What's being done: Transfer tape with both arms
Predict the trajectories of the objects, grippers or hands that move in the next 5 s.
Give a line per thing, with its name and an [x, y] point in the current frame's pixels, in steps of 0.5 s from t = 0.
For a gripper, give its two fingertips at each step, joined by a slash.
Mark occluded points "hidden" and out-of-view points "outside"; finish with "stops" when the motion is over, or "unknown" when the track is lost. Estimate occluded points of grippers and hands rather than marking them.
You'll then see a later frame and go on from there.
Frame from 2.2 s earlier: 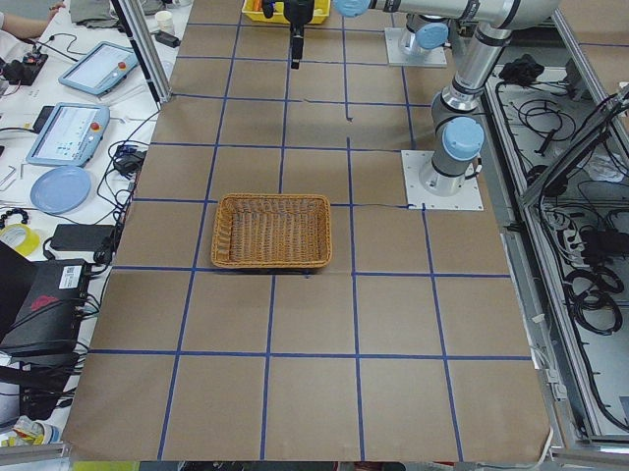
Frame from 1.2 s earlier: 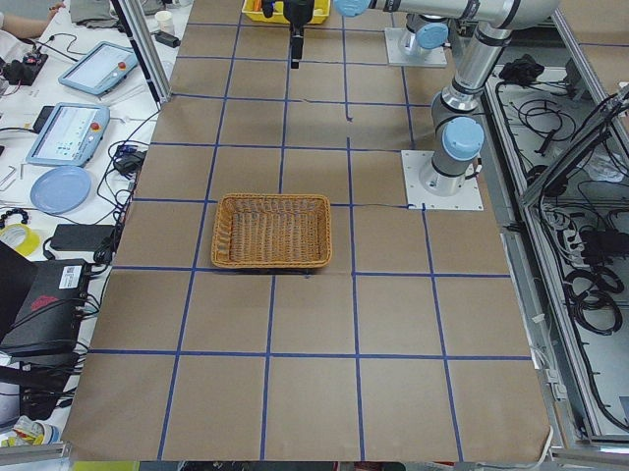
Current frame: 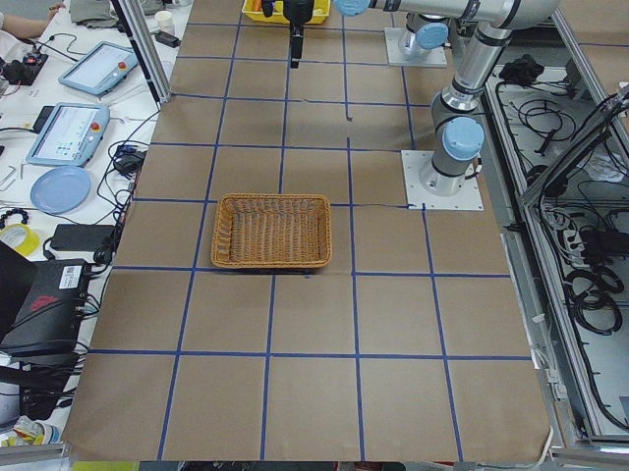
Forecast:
robot's right gripper: outside outside outside outside outside outside outside outside [289, 6]/outside [290, 10]/[289, 4] [288, 8]/[288, 6]

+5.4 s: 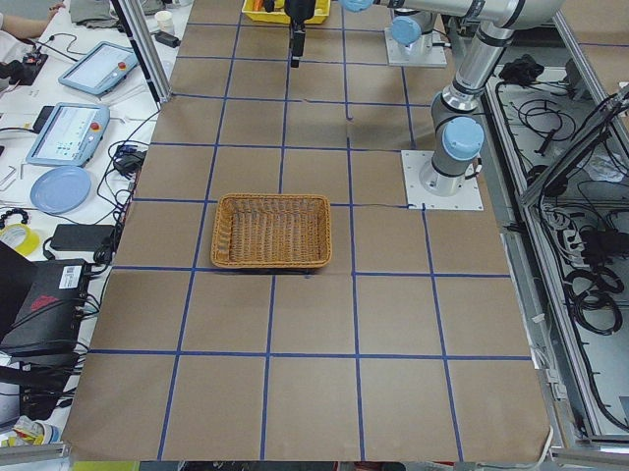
yellow tape roll: hidden hidden [284, 60] [283, 67] [282, 81] [280, 96] stops
robot's left gripper: [294, 69]/[292, 52] [296, 69]/[295, 51] [296, 70]/[294, 52] [295, 70]/[294, 52] [295, 71]/[294, 53] [294, 72]/[293, 53] [293, 76]/[291, 57] [274, 89]/[272, 70] [266, 97]/[263, 80] [272, 105]/[270, 89] [281, 110]/[280, 100]
robot's right gripper: outside [283, 1]/outside [284, 39]/[285, 36] [290, 80]/[291, 77] [283, 97]/[285, 94] [277, 101]/[280, 95] [268, 72]/[275, 60] [284, 8]/outside outside outside outside

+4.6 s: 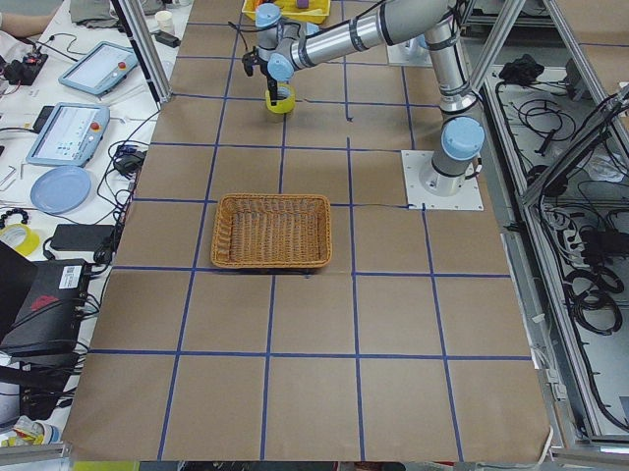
yellow tape roll: [280, 99] [276, 98] [270, 97] [258, 114] [256, 149] [260, 193] [261, 219] [261, 225] [260, 231] stops
robot's left gripper: [274, 105]/[271, 90] [281, 110]/[280, 101] [272, 106]/[272, 102] [255, 120]/[256, 116] [247, 165]/[249, 161] [252, 213]/[255, 208] [254, 238]/[257, 232] [252, 240]/[256, 232] [239, 190]/[248, 169] [258, 115]/[260, 94] [284, 73]/[282, 55]

